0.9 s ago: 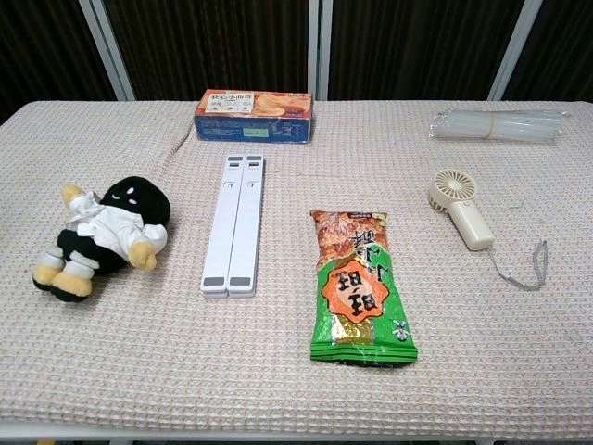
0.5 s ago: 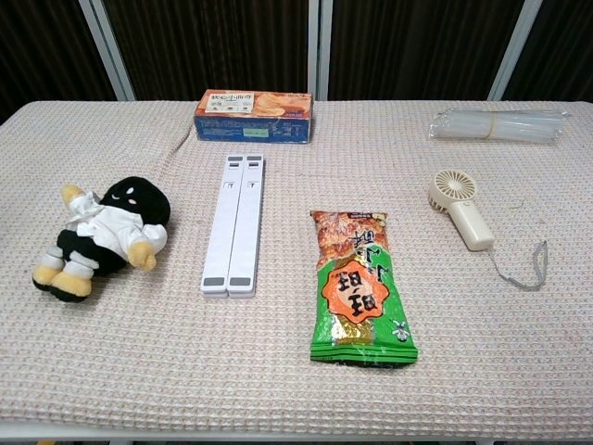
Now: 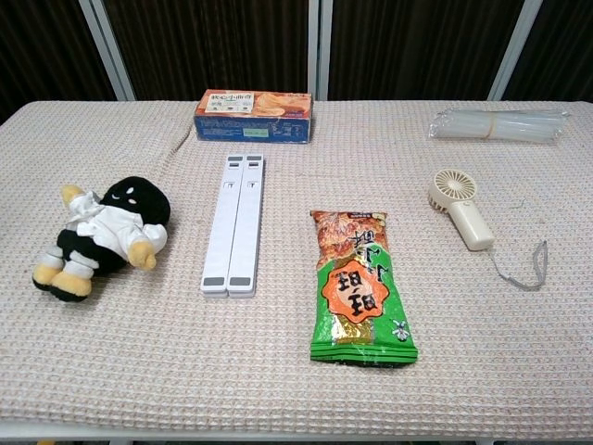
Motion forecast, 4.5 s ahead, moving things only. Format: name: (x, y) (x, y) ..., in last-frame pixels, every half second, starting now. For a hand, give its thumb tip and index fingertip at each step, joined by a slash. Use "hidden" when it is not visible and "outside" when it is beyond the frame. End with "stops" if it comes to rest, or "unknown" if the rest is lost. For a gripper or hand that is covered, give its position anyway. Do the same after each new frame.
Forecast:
right robot hand: outside outside outside (533, 238)/(482, 205) (515, 234)/(464, 201) (515, 239)/(464, 202) (507, 246)/(460, 204) (502, 244)/(457, 203) (556, 161)/(508, 113) outside

